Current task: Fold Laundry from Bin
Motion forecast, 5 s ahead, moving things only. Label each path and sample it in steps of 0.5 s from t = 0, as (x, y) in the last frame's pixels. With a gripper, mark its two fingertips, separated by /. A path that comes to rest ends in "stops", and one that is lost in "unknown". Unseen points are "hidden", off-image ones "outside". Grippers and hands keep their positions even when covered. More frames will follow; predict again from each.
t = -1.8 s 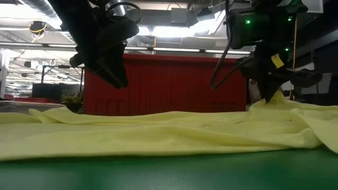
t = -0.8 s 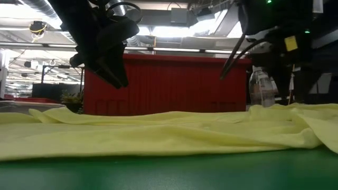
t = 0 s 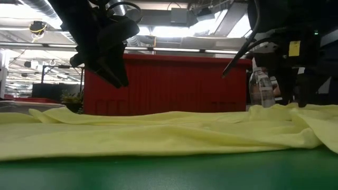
left gripper: (118, 88)/(127, 86) (118, 88)/(127, 86) (118, 88)/(128, 86) (118, 88)/(128, 85) (118, 88)/(128, 85) (119, 87)/(128, 85) (116, 89)/(125, 87) (102, 97)/(110, 95) (67, 109)/(72, 108) (41, 98)/(53, 98) outside
right gripper: (286, 105)/(302, 107) (295, 109)/(314, 111) (293, 108)/(312, 111) (291, 107)/(308, 110) (299, 106)/(304, 106) (298, 96)/(303, 96) (293, 87)/(297, 90) (290, 84)/(297, 96) (293, 82)/(303, 94) (305, 82)/(327, 87) outside

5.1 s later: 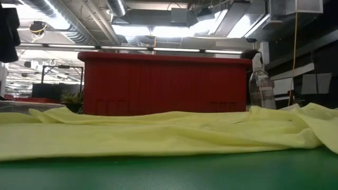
yellow shirt: (174, 132) (175, 135) (176, 137) (176, 139) (175, 139) (174, 140) (174, 142) (174, 144) (173, 147) (172, 150) (172, 151)

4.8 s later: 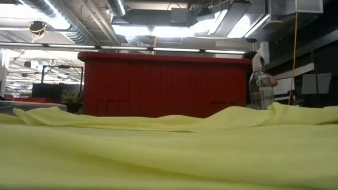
yellow shirt: (172, 150) (172, 151) (172, 151) (172, 151) (172, 151) (172, 150) (170, 146) (169, 139) (169, 142) stops
left gripper: outside outside (100, 96)/(107, 94) (97, 108)/(101, 108) (85, 116)/(90, 116) (75, 117)/(82, 118) (61, 117)/(70, 118) (49, 117)/(58, 117) (54, 115)/(60, 116) stops

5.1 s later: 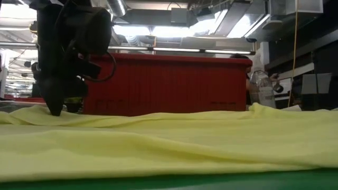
yellow shirt: (169, 144) (166, 138) (165, 137) (165, 137) (166, 138) (169, 140) (171, 145) (172, 147) (172, 146) (171, 145) (170, 144)
left gripper: (53, 115)/(58, 116) (35, 118)/(43, 119) (52, 112)/(56, 112) (72, 113)/(77, 113) (75, 116)/(80, 117) (68, 119)/(74, 120) (77, 110)/(82, 109) (71, 114)/(75, 113) (65, 117)/(69, 116) (67, 113)/(71, 113) (58, 107)/(63, 107)
right gripper: outside outside outside outside (301, 108)/(321, 112) (319, 116)/(325, 116) outside outside outside outside outside

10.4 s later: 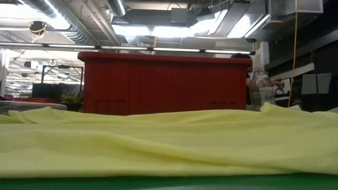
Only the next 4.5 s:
yellow shirt: (170, 144) (170, 144) (170, 144) (170, 144) (170, 144) (170, 144) (170, 143) (169, 124) (169, 111) (170, 109)
left gripper: outside outside outside outside outside outside outside outside (33, 68)/(38, 65) (53, 70)/(58, 68)
right gripper: outside outside outside outside outside outside outside outside (332, 45)/(336, 43) (332, 53)/(335, 51)

